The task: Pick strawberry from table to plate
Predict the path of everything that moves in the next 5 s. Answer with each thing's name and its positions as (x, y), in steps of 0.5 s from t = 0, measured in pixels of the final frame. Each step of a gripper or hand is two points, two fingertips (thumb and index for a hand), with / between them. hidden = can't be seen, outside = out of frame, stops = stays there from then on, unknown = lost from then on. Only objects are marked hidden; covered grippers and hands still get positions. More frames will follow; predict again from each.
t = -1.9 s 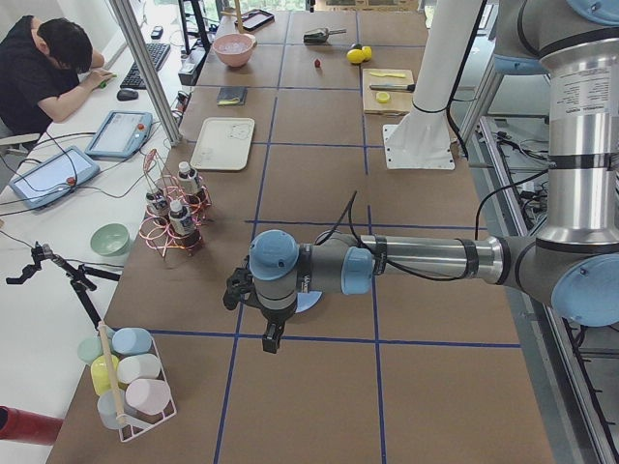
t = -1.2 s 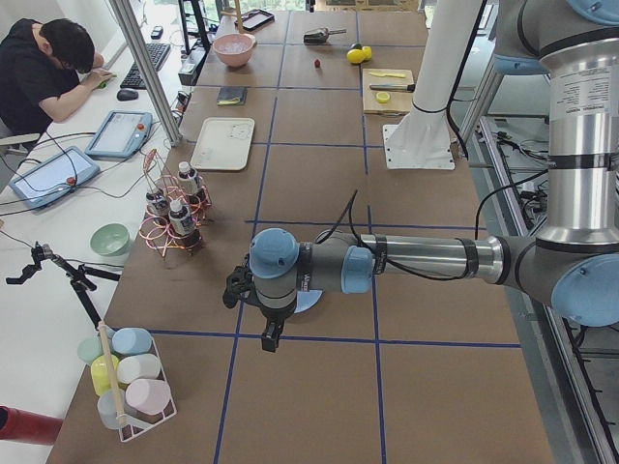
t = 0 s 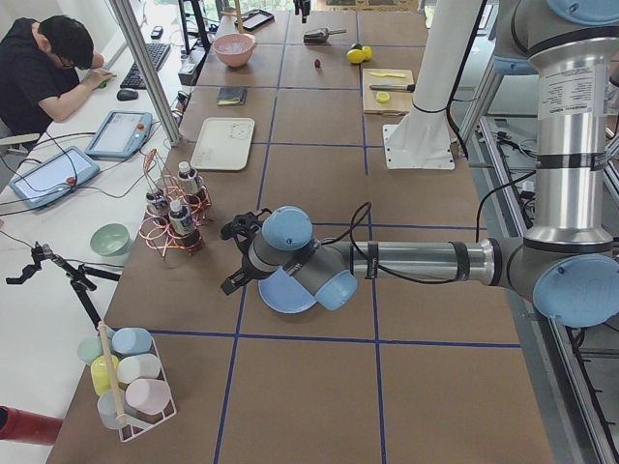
blue plate: (289, 290) (289, 285) (289, 279) (290, 273) (292, 266) (293, 257) (293, 192) (297, 158) (304, 148) (309, 140) (309, 140)
human hand on the left: outside outside (50, 47)/(53, 39) (51, 43)/(52, 34) (53, 36)/(51, 26) (54, 29)/(49, 18) (53, 26)/(48, 14) stops
robot's left gripper: (231, 290)/(259, 270) (253, 309)/(273, 286) (267, 316)/(273, 303) (276, 319)/(281, 306) (283, 318)/(285, 312) (283, 285)/(284, 284) (283, 207)/(283, 206) (297, 158)/(298, 157) (302, 154)/(302, 153) stops

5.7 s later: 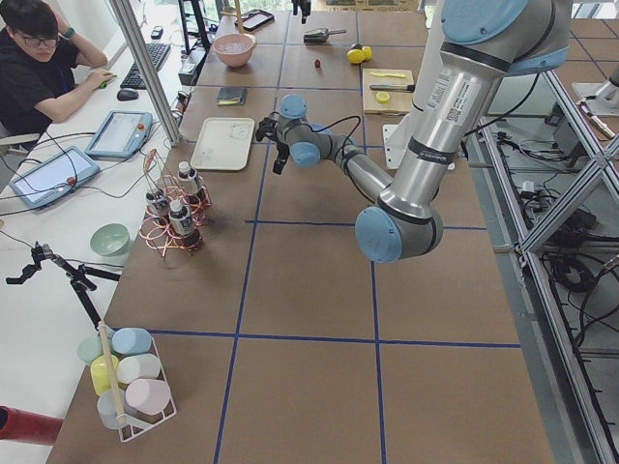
red strawberry: (317, 64) (317, 64) (317, 64) (317, 64) (317, 64) (317, 64) (317, 64) (317, 64) (313, 80) (309, 96) (310, 118)
robot's left gripper: (280, 173)/(289, 155) (227, 202)/(248, 188) (220, 284)/(238, 257) (251, 320)/(264, 286) (254, 321)/(267, 288) stops
robot's right gripper: (303, 27)/(295, 19) (301, 31)/(297, 24) (303, 35)/(301, 29) (309, 46)/(308, 38) (314, 59)/(312, 50) (316, 67)/(313, 57) (317, 70)/(314, 61) (316, 70)/(314, 66) (308, 78)/(307, 75) (306, 97)/(305, 93) (310, 126)/(310, 122)

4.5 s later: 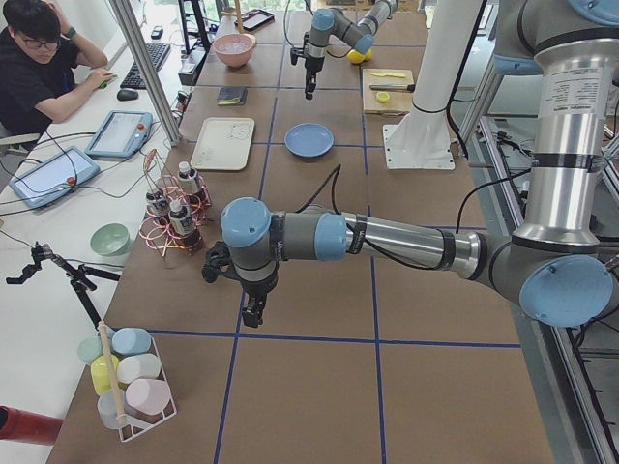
red strawberry: (309, 97) (310, 119) (311, 137) stops
robot's left gripper: (258, 321)/(271, 288) (258, 322)/(271, 288) (258, 322)/(271, 288) (258, 322)/(271, 288) (258, 322)/(271, 288) (258, 322)/(271, 288) (259, 323)/(271, 289) (262, 328)/(273, 294) (274, 332)/(284, 297) (273, 325)/(284, 290) (270, 317)/(282, 283)
robot's right gripper: (307, 99)/(306, 95) (310, 128)/(310, 123) (309, 141)/(309, 136) (308, 143)/(308, 138) (307, 144)/(308, 138) (307, 145)/(308, 136) (299, 137)/(301, 123) (277, 92)/(277, 80) (280, 42)/(276, 31) (301, 15)/(299, 5) (315, 14)/(313, 6)

